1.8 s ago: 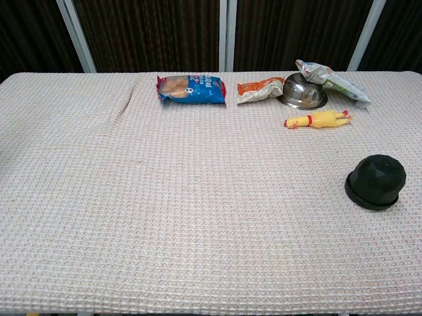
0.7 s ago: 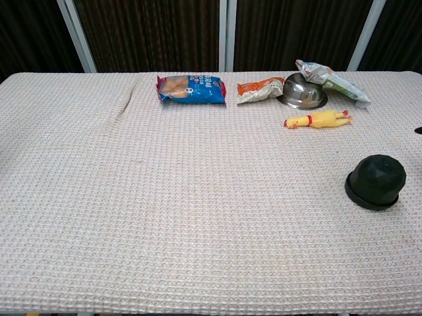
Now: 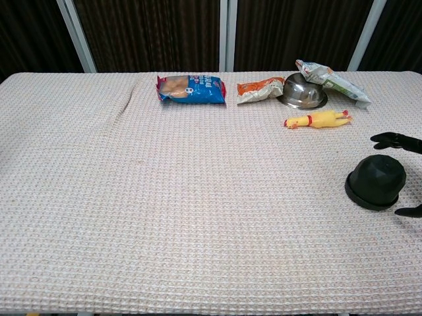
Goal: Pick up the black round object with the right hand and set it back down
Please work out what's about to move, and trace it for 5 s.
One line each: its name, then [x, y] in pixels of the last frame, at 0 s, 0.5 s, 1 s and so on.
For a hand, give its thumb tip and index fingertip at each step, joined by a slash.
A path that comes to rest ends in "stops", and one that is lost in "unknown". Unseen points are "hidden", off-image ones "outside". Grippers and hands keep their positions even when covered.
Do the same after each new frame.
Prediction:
black dice cup cover: [377, 180] [375, 178] [374, 177] [374, 176] [381, 155] [407, 74] [407, 69] hidden [417, 109] [353, 108] [283, 104]
black round dice tray: [372, 190] [369, 188] [369, 188] [369, 187] [375, 166] [404, 86] [404, 82] hidden [411, 124] [348, 122] [279, 116]
right robot hand: [394, 212]/[370, 139] [382, 205]/[361, 136] [377, 206]/[357, 140] [373, 205]/[353, 141] [377, 184]/[360, 131] outside [399, 130]/[377, 82] outside outside outside [283, 135]/[267, 83]

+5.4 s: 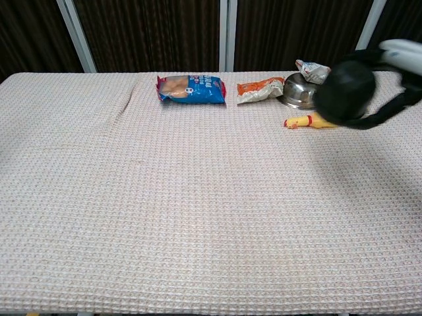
black dice cup cover: [345, 92] [322, 87] [389, 73] [407, 84] [392, 110] [375, 146] [371, 157] [372, 163] [372, 165] [372, 162] hidden
black round dice tray: [341, 105] [317, 102] [386, 86] [403, 96] [386, 122] [370, 157] [367, 168] [367, 174] stops
right robot hand: [343, 123]/[329, 71] [321, 120]/[306, 66] outside outside [390, 140]/[373, 95] [373, 174]/[355, 130] [370, 184]/[352, 142] [379, 187]/[354, 128] [378, 184]/[354, 121] [376, 176]/[354, 122] outside

